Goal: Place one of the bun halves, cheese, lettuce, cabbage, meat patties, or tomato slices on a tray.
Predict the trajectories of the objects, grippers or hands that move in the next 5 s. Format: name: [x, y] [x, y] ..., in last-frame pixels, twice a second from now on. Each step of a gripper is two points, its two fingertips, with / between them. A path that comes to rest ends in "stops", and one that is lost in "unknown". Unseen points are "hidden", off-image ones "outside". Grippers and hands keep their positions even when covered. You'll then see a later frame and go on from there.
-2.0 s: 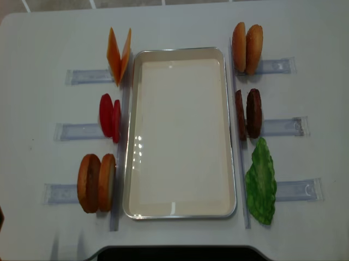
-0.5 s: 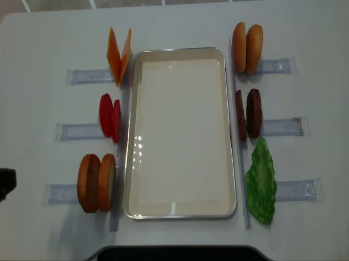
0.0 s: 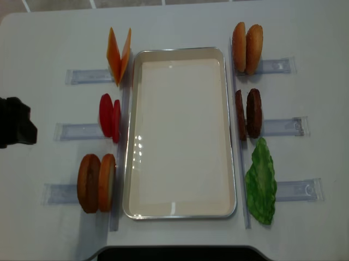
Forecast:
black robot gripper: [35, 142]/[5, 147] [46, 144]/[19, 149] [47, 144]/[19, 149] [53, 144]/[26, 150] [64, 147]/[37, 153] [90, 158]/[62, 162] [113, 169]/[85, 170] [120, 172]/[91, 173] [122, 176]/[95, 176] [116, 180]/[96, 180] [110, 182]/[94, 180]

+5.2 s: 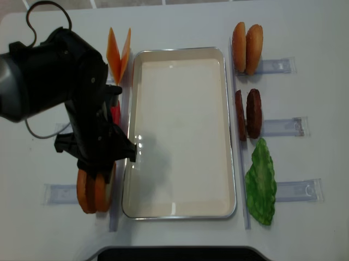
bun half with pale cut face: [105, 183] [109, 175] [136, 156] [159, 144] [168, 150] [178, 157] [179, 158] [178, 158] [176, 159] [174, 162] [174, 162]
black robot gripper: [108, 182]/[94, 179] [108, 174]/[94, 171] [134, 156]/[123, 158] [154, 144]/[147, 149] [164, 149]/[156, 154] [173, 155]/[165, 159] [174, 156]/[166, 160] [175, 152]/[163, 159] [176, 145]/[158, 155] [169, 116]/[145, 125] [127, 103]/[99, 103]

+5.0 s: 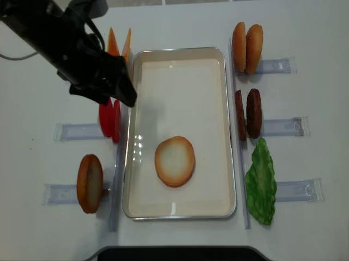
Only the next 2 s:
black robot gripper: [134, 103]/[107, 104] [70, 120]/[46, 121] [34, 160]/[19, 168] [23, 213]/[9, 246] outside

